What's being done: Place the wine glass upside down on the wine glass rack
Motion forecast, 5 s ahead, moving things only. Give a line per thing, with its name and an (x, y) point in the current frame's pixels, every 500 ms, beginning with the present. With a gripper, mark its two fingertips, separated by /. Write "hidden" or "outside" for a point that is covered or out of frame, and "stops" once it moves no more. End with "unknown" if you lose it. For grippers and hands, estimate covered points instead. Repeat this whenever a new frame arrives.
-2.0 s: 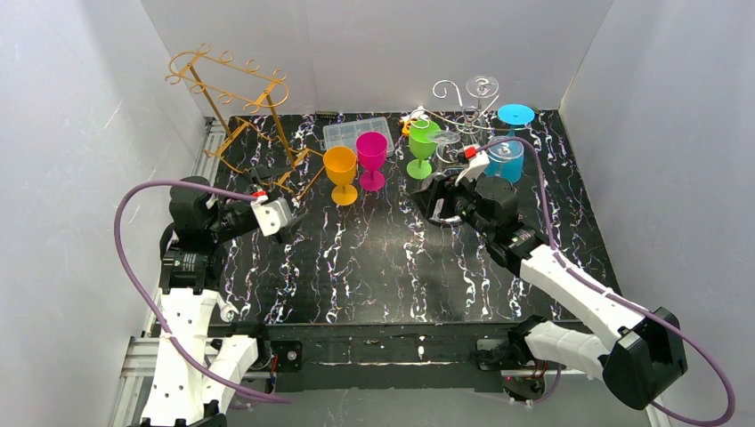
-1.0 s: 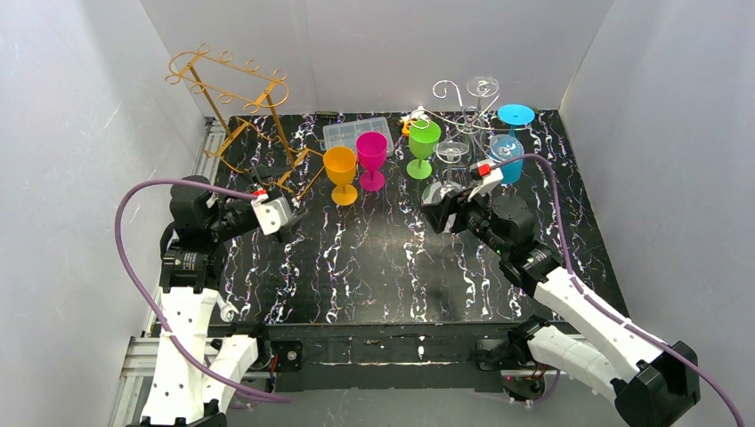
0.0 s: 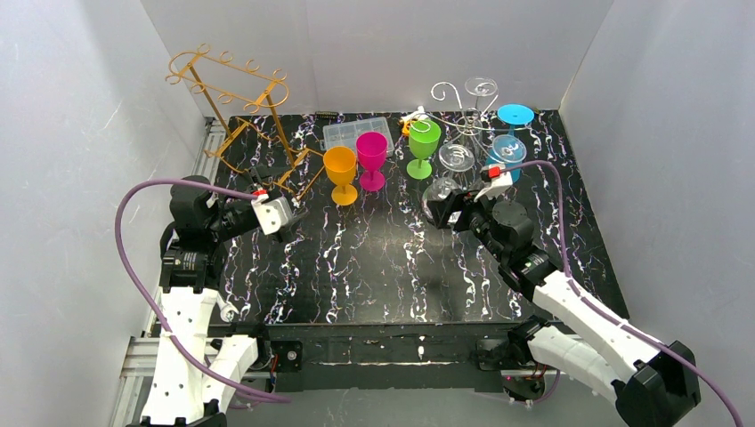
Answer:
clear round wine glass: (446, 182) (446, 182) (448, 179) (448, 178) (448, 178) (448, 178) (448, 178) (448, 178) (450, 177) (450, 176) (468, 184)
clear champagne flute: (493, 180) (493, 180) (493, 180) (491, 180) (491, 180) (491, 180) (491, 181) (495, 186) (489, 180) (489, 179) (510, 181)
robot's left gripper: (294, 169)/(309, 208) (294, 168)/(309, 208) (294, 169)/(309, 210) (293, 168)/(310, 207) (288, 170)/(310, 200) (328, 126)/(340, 165) (393, 128)/(391, 159) (417, 130)/(412, 151) (426, 125)/(422, 138) (427, 127)/(427, 128) (441, 140)/(441, 140)
robot's right gripper: (429, 200)/(457, 196) (429, 203)/(459, 199) (439, 194)/(471, 186) (430, 150)/(456, 147) (359, 159)/(389, 149) (432, 119)/(446, 118) (483, 136)/(492, 136) (487, 162)/(491, 162) (484, 169)/(488, 169) (492, 166)/(496, 166) (504, 163)/(507, 163)

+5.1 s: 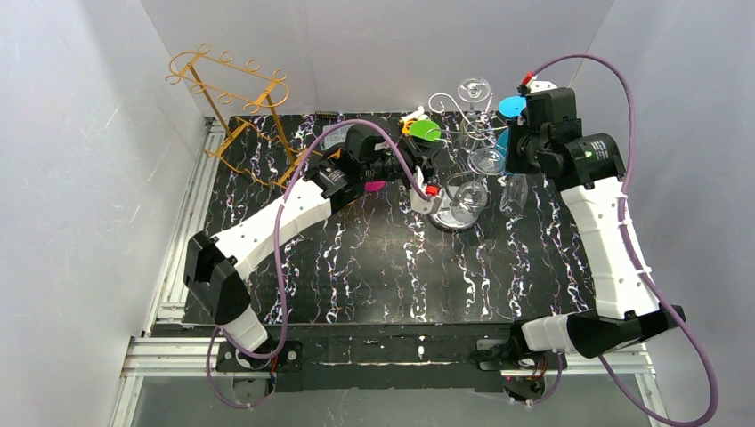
orange wine glass: hidden hidden (341, 173) (341, 173) (341, 173) (340, 178) (335, 189) (321, 173) (307, 141) (307, 130) (316, 135)
robot's left gripper: (445, 148)/(445, 148) (442, 142)/(437, 164) (354, 120)/(370, 152) (308, 143)/(331, 159) (316, 156)/(338, 167) (324, 166)/(333, 171) (320, 188)/(320, 188) (291, 163)/(291, 163) (278, 141)/(278, 141) (282, 136)/(282, 136) (284, 137)/(287, 139)
robot's right gripper: (507, 161)/(510, 161) (511, 154)/(517, 154) (508, 133)/(527, 134) (474, 112)/(500, 113) (409, 123)/(437, 118) (386, 144)/(411, 138) (369, 158)/(402, 151) (342, 153)/(374, 149) (318, 141)/(336, 150) (291, 137)/(301, 154) (287, 140)/(295, 155)

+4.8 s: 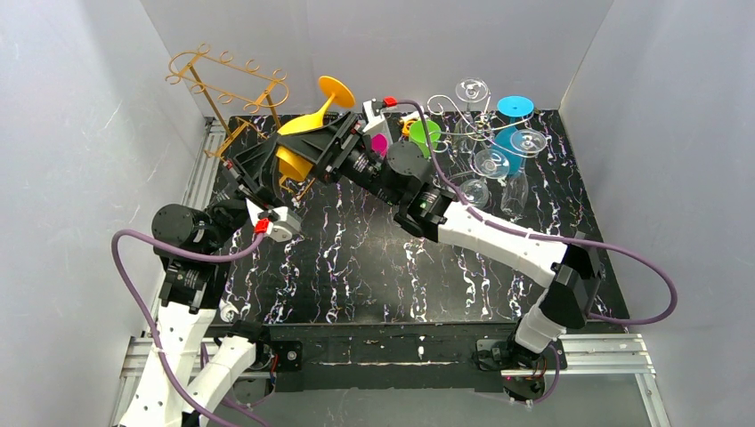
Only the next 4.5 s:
orange wine glass: (308, 131) (324, 140) (349, 185) (371, 221) (384, 223) (398, 224) (416, 214) (436, 189) (445, 176) (445, 172)
robot's left gripper: (284, 137)/(284, 137) (278, 131)/(304, 161) (291, 150)/(314, 190) (317, 162)/(330, 204) (326, 187)/(326, 187) (317, 162)/(329, 207) (315, 165)/(329, 209) (316, 171)/(331, 213) stops
robot's right gripper: (280, 136)/(289, 153) (297, 150)/(313, 159) (358, 214)/(385, 201) (355, 253)/(376, 231) (340, 258)/(360, 233) (353, 246)/(376, 224) (401, 233)/(430, 219) (411, 211)/(444, 203) (425, 192)/(458, 190) (427, 185)/(459, 185)

